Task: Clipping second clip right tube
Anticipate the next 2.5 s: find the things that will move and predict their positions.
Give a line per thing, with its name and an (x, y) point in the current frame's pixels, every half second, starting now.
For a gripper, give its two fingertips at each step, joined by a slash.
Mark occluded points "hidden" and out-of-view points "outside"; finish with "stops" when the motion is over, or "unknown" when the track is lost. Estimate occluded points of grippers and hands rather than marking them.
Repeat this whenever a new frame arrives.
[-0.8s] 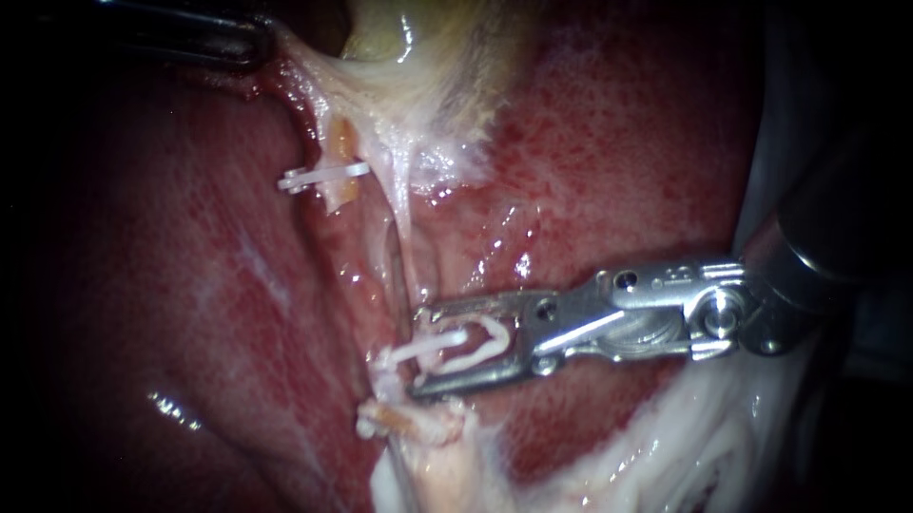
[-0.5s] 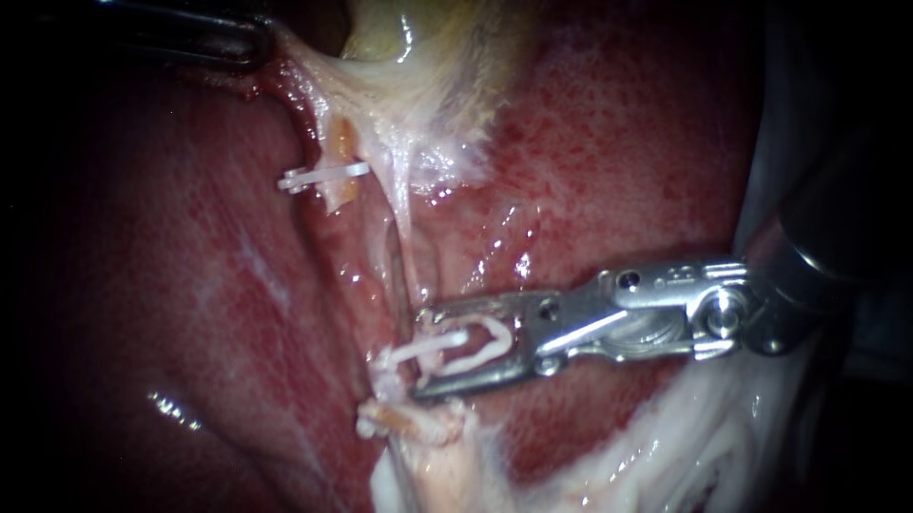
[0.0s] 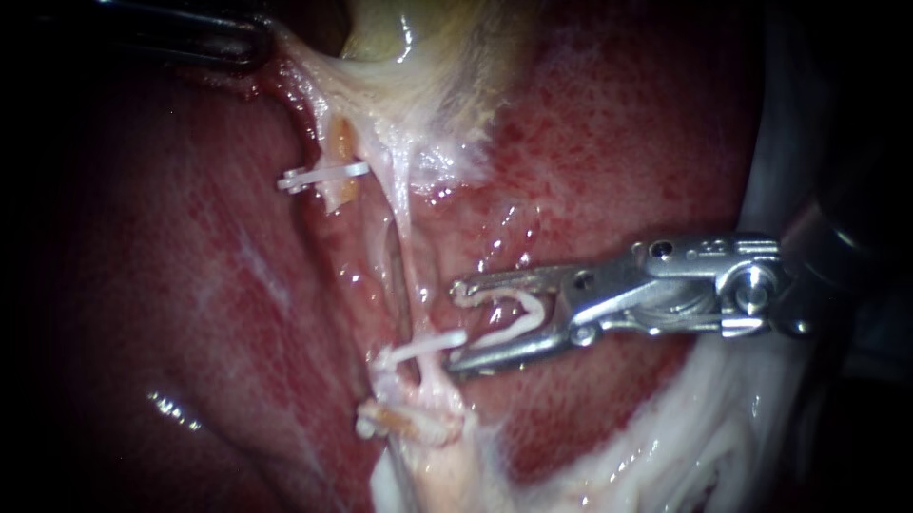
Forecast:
white surgical clip: (502, 316) (467, 315) (437, 325) (419, 353) (410, 366) (409, 365)
right gripper: (454, 291)/(448, 368) (422, 285)/(414, 361) (393, 296)/(384, 369) (369, 328)/(365, 398) (355, 350)/(356, 407) (351, 366)/(351, 386)

